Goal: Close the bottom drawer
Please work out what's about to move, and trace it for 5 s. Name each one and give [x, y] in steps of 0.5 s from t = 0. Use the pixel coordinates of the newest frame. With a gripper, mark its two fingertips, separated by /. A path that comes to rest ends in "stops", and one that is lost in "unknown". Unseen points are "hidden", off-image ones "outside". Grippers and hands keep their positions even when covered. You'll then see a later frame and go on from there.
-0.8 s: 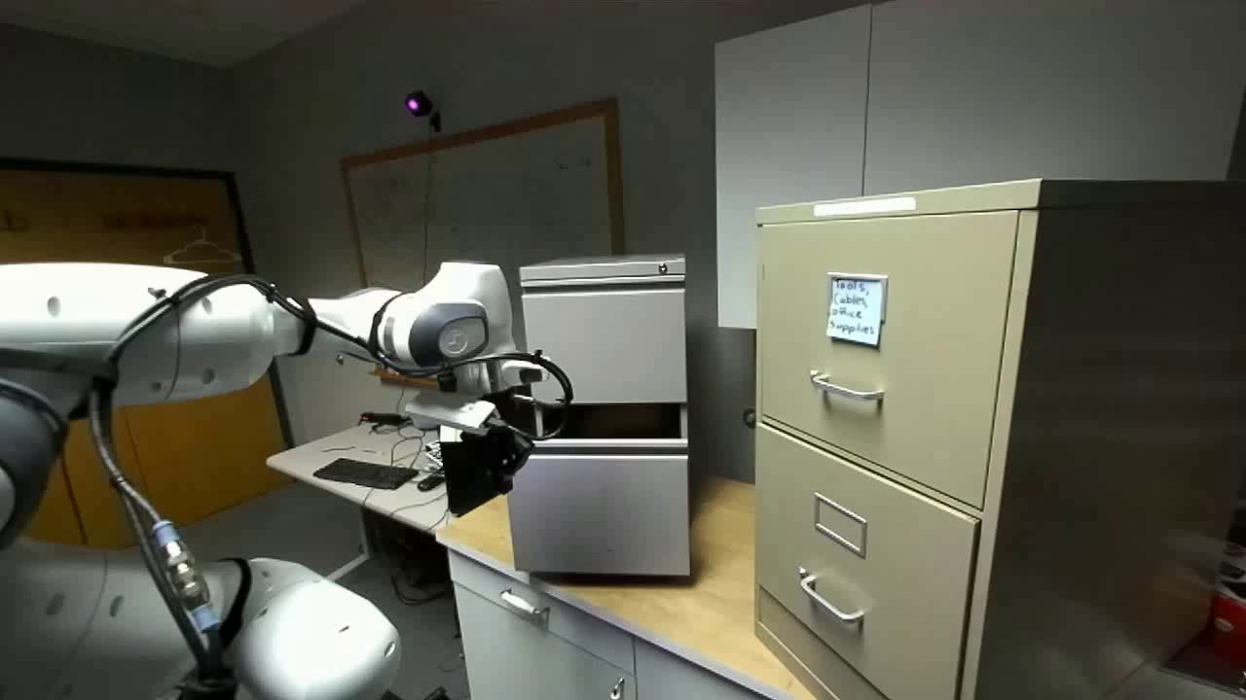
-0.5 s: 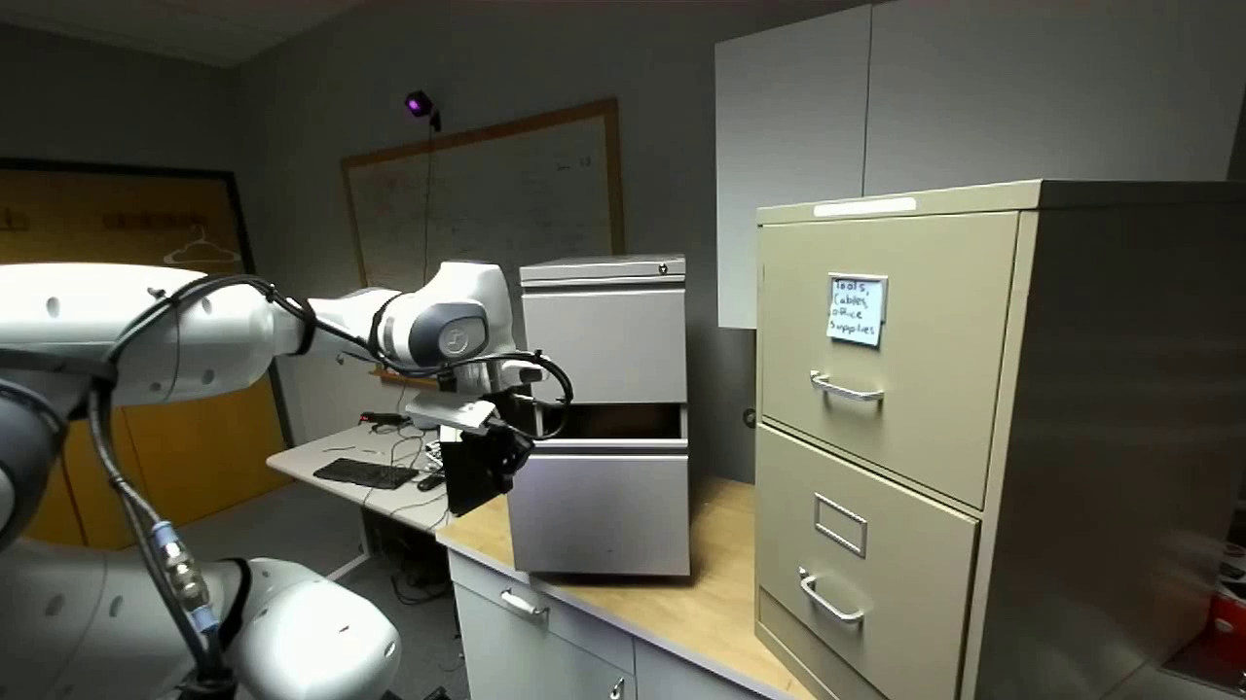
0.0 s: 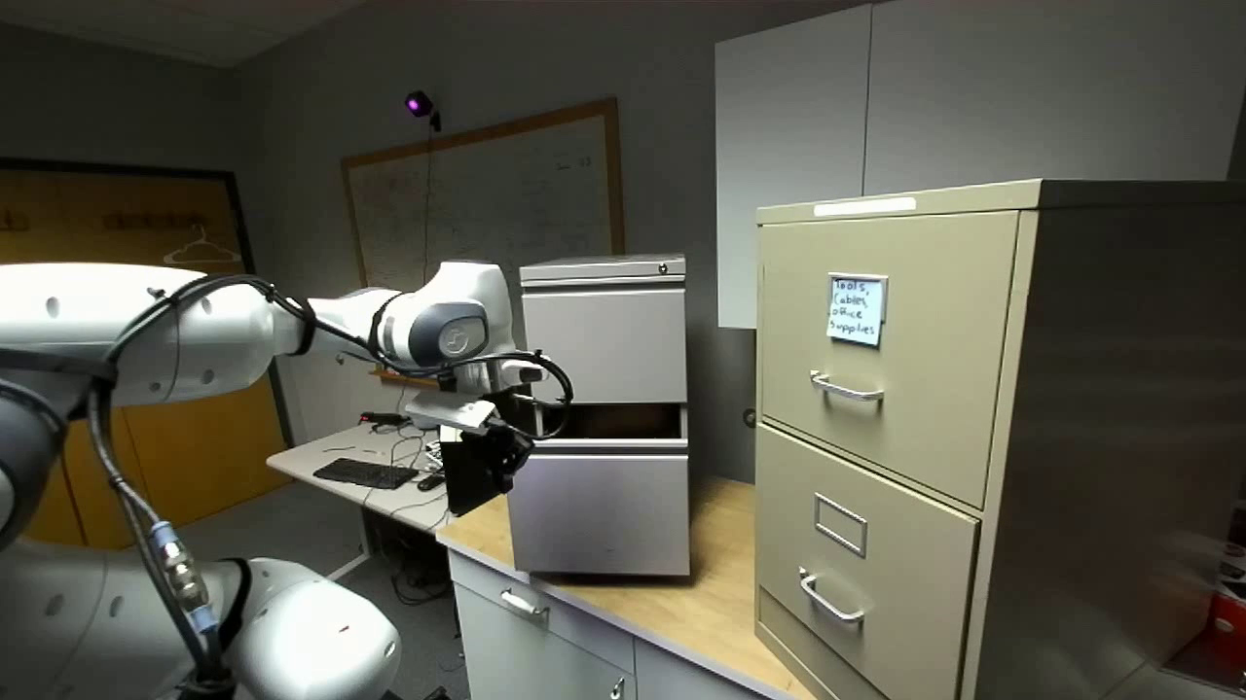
grey cabinet drawer: [600, 502] [600, 502] [600, 502] [600, 502] [600, 502] [600, 502] [600, 501] [602, 495] [605, 484] [609, 472] [611, 467]
gripper: [509, 491]/[503, 489] [509, 491]/[503, 489] [512, 492]/[500, 488] [538, 482]/[504, 472] [575, 476]/[537, 462] [602, 471]/[583, 460] [613, 450]/[613, 450] [615, 447]/[615, 447] [614, 433]/[614, 433] [609, 420]/[608, 419] [599, 403]/[599, 403]

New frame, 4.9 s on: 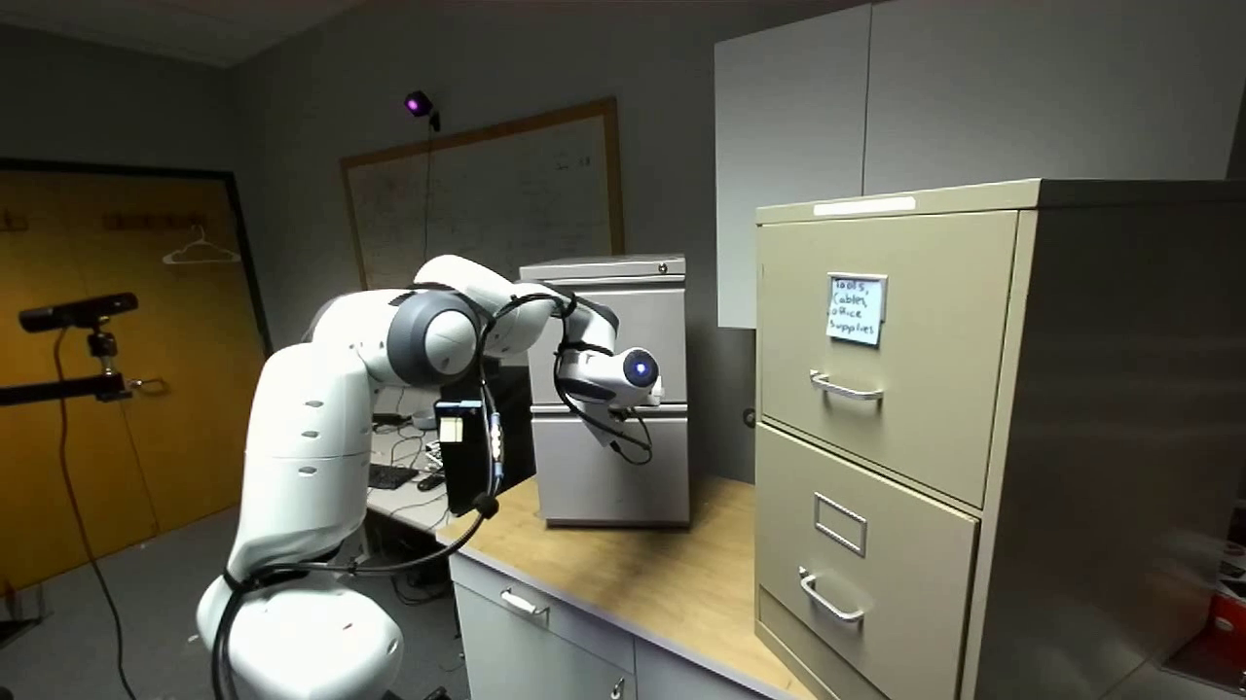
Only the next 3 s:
gripper: [601, 405]/[601, 405] [600, 403]/[599, 403] [626, 414]/[626, 414] [662, 449]/[662, 449] [637, 447]/[637, 447] [617, 431]/[617, 430] [610, 427]/[609, 427]

